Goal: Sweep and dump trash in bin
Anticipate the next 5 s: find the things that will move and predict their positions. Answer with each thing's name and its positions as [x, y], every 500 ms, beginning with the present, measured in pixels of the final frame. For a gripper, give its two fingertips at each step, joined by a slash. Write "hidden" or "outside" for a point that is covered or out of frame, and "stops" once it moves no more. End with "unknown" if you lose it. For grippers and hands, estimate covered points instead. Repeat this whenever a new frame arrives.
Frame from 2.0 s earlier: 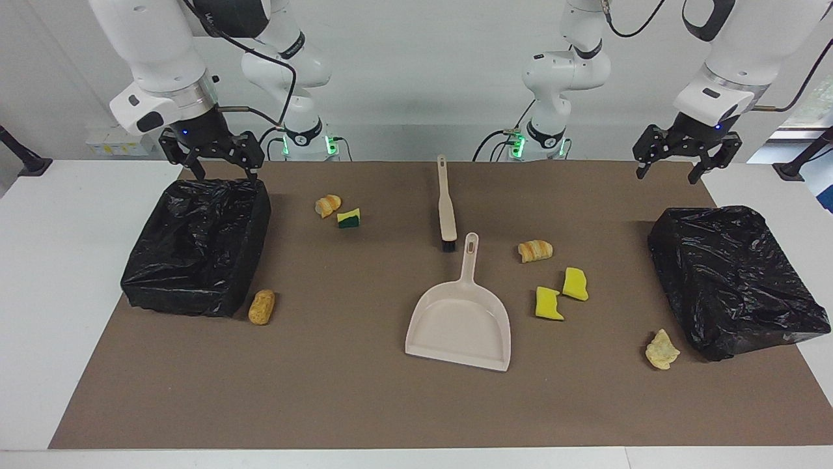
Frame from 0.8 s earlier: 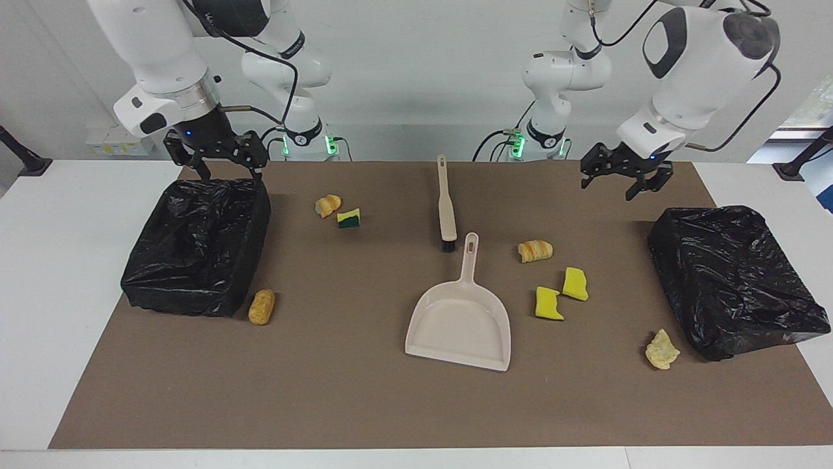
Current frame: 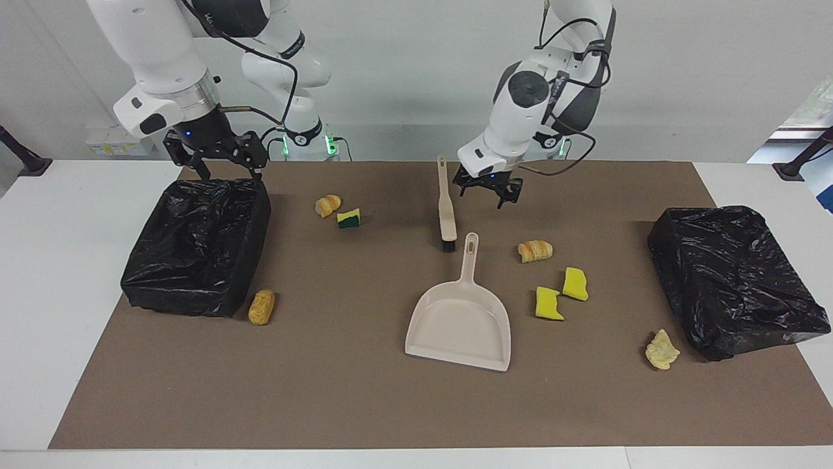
beige dustpan: [459, 315] [459, 315] [459, 315] [459, 315] [459, 315] [459, 315] [460, 315] [460, 318] [456, 316] [431, 300] [418, 291]
beige hand brush: [446, 207] [446, 207] [446, 207] hidden hidden [435, 205] hidden [513, 190] [561, 196] [633, 242] [654, 273]
robot's left gripper: [445, 189]/[478, 200] [423, 171]/[453, 180] [425, 169]/[453, 177] [427, 173]/[449, 179] [429, 176]/[448, 180] [446, 180]/[455, 181] [474, 167]/[483, 167] [511, 154]/[520, 154] [553, 163]/[563, 163] [628, 203]/[639, 203] [677, 258]/[690, 258]
robot's right gripper: [209, 179]/[257, 180] [217, 181]/[264, 182] [302, 204]/[346, 206] [364, 243]/[405, 245] [420, 277]/[459, 280] [452, 268]/[486, 272] [457, 265]/[486, 270] [464, 270]/[476, 272] [440, 263]/[453, 261] [393, 249]/[404, 243] [371, 253]/[380, 244]

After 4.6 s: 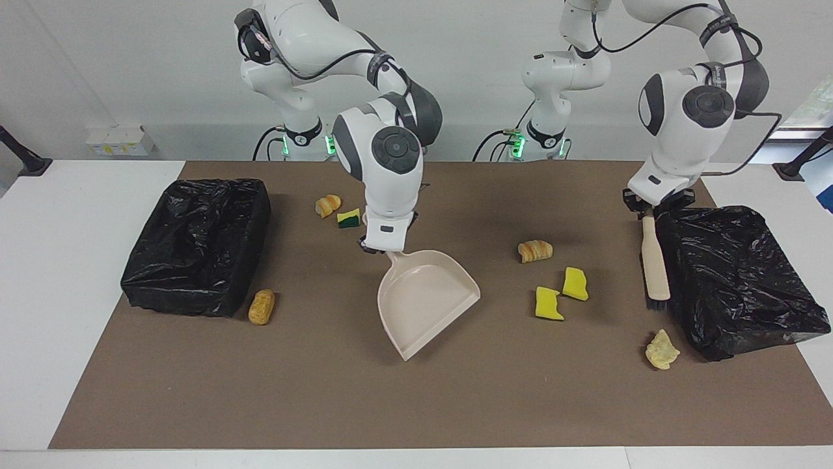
beige dustpan: [424, 296] [416, 290] [407, 284] [400, 278] [402, 275] [404, 272] [407, 269] [405, 268] [403, 268] [400, 266] [407, 263]
beige hand brush: [652, 254] [655, 279] [658, 305] [625, 298] [635, 297] [668, 306] [675, 338] [658, 337] [637, 314] [664, 306] [620, 301]
pale croissant piece: [661, 349] [661, 349] [661, 349] [655, 346] [654, 345] [656, 346] [666, 349] [658, 346] [641, 342] [623, 337] [592, 317]
robot's left gripper: [641, 217]/[653, 217] [682, 272]/[695, 272] [664, 281]/[677, 282] [621, 259]/[632, 262] [609, 222]/[620, 225] [664, 259]/[677, 261] [672, 302]/[685, 305] [642, 281]/[654, 284] [627, 246]/[639, 250] [663, 276]/[675, 279] [623, 261]/[633, 266]
robot's right gripper: [381, 250]/[391, 243] [370, 254]/[378, 244] [352, 263]/[355, 251] [348, 278]/[348, 266] [355, 274]/[354, 263] [356, 276]/[354, 264] [359, 274]/[358, 263] [358, 272]/[357, 261] [348, 266]/[348, 255] [357, 259]/[359, 248] [364, 252]/[367, 242]

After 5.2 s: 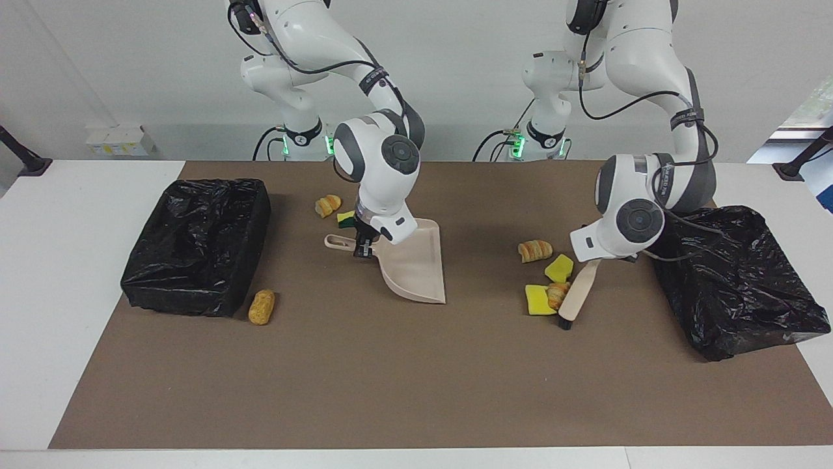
beige dustpan: [404, 259] [401, 257] [398, 258] [396, 258] [389, 250] [386, 243] [391, 248] [392, 253] stops
beige hand brush: [582, 284] [557, 279] [492, 248] [475, 226] [512, 211] [533, 204] [509, 210] [475, 220] [443, 233] [433, 234] [456, 231]
striped croissant piece: [535, 250] [535, 250] [522, 233] [517, 225] [517, 225] [517, 225] [501, 230] [464, 242] [430, 257] [414, 259] [409, 259]
pale croissant piece: [558, 294] [536, 288] [467, 258] [436, 245] [435, 241] [435, 236] [440, 237] [437, 245] [409, 255] [400, 258] [398, 258]
yellow sponge piece: [539, 300] [519, 298] [448, 275] [412, 264] [402, 258] [398, 253] [402, 257] [401, 264] [387, 270] stops
yellow sponge piece: [560, 268] [546, 263] [513, 243] [498, 233] [498, 233] [498, 233] [487, 238] [455, 256] [420, 274] [411, 280] [409, 281]
robot's left gripper: [597, 247]/[607, 252] [542, 229]/[551, 233] [494, 209]/[502, 213] [471, 200]/[480, 205] [509, 169]/[519, 170] [519, 165]/[527, 161] [486, 183]/[493, 180] [450, 188]/[458, 186] [419, 205]/[427, 203] [403, 197]/[411, 196] [437, 199]/[445, 197]
robot's right gripper: [358, 255]/[359, 244] [354, 256]/[353, 245] [351, 252]/[353, 241] [351, 248]/[353, 238] [341, 250]/[342, 240] [337, 254]/[334, 243] [342, 259]/[340, 249] stops

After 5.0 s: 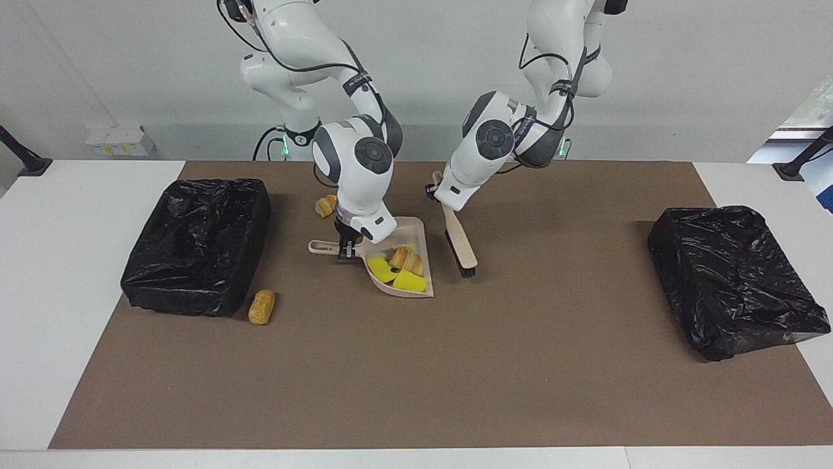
beige dustpan: [388, 255] [385, 257] [364, 259] [349, 254] [250, 219] [180, 207] [167, 212] [161, 211] [151, 212] [149, 212] [193, 233]
beige hand brush: [457, 231] [467, 227] [461, 219] [459, 215] [457, 203] stops
striped croissant piece: [409, 259] [406, 261] [385, 264] [370, 258] [267, 222] [188, 210] [187, 219] [226, 220] [241, 221] [243, 221] hidden
pale croissant piece: [398, 258] [395, 259] [375, 262] [359, 255] [257, 218] [176, 206] [175, 216] [203, 223] [216, 234] [220, 241] hidden
yellow sponge piece: [381, 270] [377, 270] [354, 272] [338, 267] [235, 231] [153, 216] [150, 218] [166, 221] [177, 224] [185, 233] hidden
yellow sponge piece: [409, 281] [404, 282] [383, 287] [365, 281] [260, 247] [176, 233] [171, 243] [191, 252] [196, 257] [194, 266] [194, 271]
robot's left gripper: [437, 199]/[446, 197] [448, 194]/[457, 192] [440, 180]/[449, 179] [435, 173]/[443, 172] [446, 175]/[455, 174] [454, 184]/[475, 183] [487, 194]/[519, 190] [566, 192]/[602, 190] [613, 183]/[653, 183] [627, 171]/[669, 171] [636, 170]/[678, 172]
robot's right gripper: [342, 258]/[342, 247] [337, 259]/[337, 248] [300, 251]/[302, 241] [244, 229]/[247, 218] [156, 203]/[163, 193] [102, 189]/[109, 179] [107, 189]/[114, 179] [107, 183]/[115, 174] [84, 179]/[89, 169] [70, 172]/[76, 161] [124, 187]/[134, 178]

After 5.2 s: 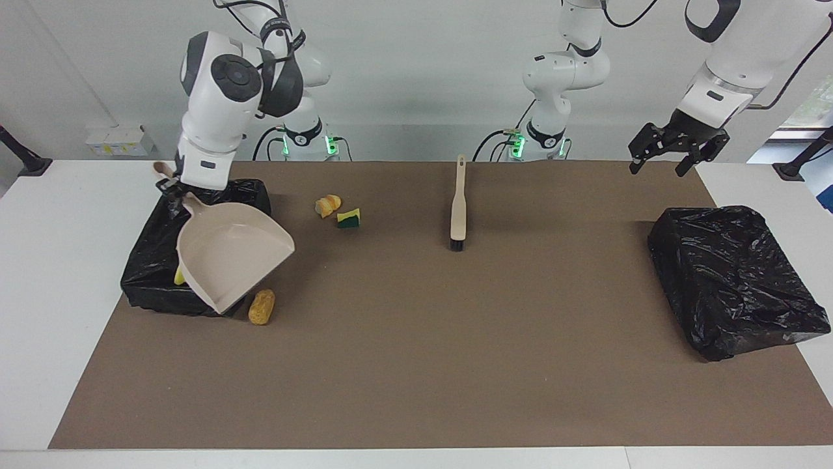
beige dustpan: [228, 250] [337, 285] [416, 320] [445, 318] [465, 301] stops
robot's left gripper: [635, 170]/[678, 172] [640, 172]/[684, 172] [639, 173]/[683, 173] [633, 176]/[677, 177] [619, 184]/[663, 187] [603, 197]/[645, 202] [565, 229]/[606, 238] [500, 259]/[538, 267] [446, 246]/[481, 251] [445, 244]/[475, 246] [453, 242]/[465, 242]
robot's right gripper: [170, 200]/[183, 193] [303, 233]/[316, 229] [401, 266]/[414, 266] [448, 256]/[461, 256] [451, 252]/[462, 251] [450, 252]/[466, 251] [425, 257]/[463, 256] [363, 253]/[404, 257] [384, 215]/[423, 216] [410, 184]/[445, 184] [429, 167]/[463, 169]

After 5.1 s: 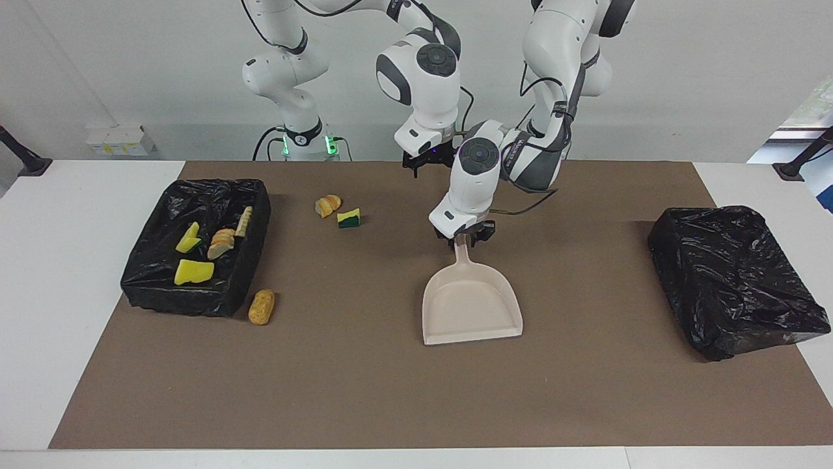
beige dustpan: [470, 297] [491, 305] [538, 311] [565, 311] [559, 301] [543, 286] [515, 268] [485, 254] [456, 239] [452, 245] [448, 246]
beige hand brush: hidden [458, 207] [458, 207] [458, 209] [421, 203] [359, 188] [321, 179] [313, 180] [327, 187] [358, 214] [398, 220]
small golden croissant piece: [328, 205] [328, 205] [328, 205] [328, 205] [328, 205] [328, 205] [328, 205] [328, 205] [331, 207] [362, 233] [400, 249]
yellow and green sponge piece: [349, 219] [349, 219] [349, 219] [349, 219] [349, 219] [349, 219] [349, 219] [349, 219] [351, 220] [377, 235] [418, 254]
robot's left gripper: [454, 242]/[465, 243] [481, 251]/[494, 251] [534, 251]/[547, 252] [570, 244]/[583, 247] [581, 242]/[594, 249] [593, 239]/[603, 249] [563, 228]/[571, 239] [524, 214]/[528, 224] [505, 217]/[508, 227] [502, 221]/[505, 230] [496, 224]/[500, 234]
robot's right gripper: [434, 166]/[467, 168] [450, 179]/[481, 180] [449, 180]/[477, 181] [458, 183]/[467, 184] [436, 187]/[445, 188] [371, 158]/[379, 162] [337, 153]/[344, 159] [336, 153]/[342, 158] [345, 163]/[351, 168] [376, 191]/[382, 196] [420, 189]/[428, 192]

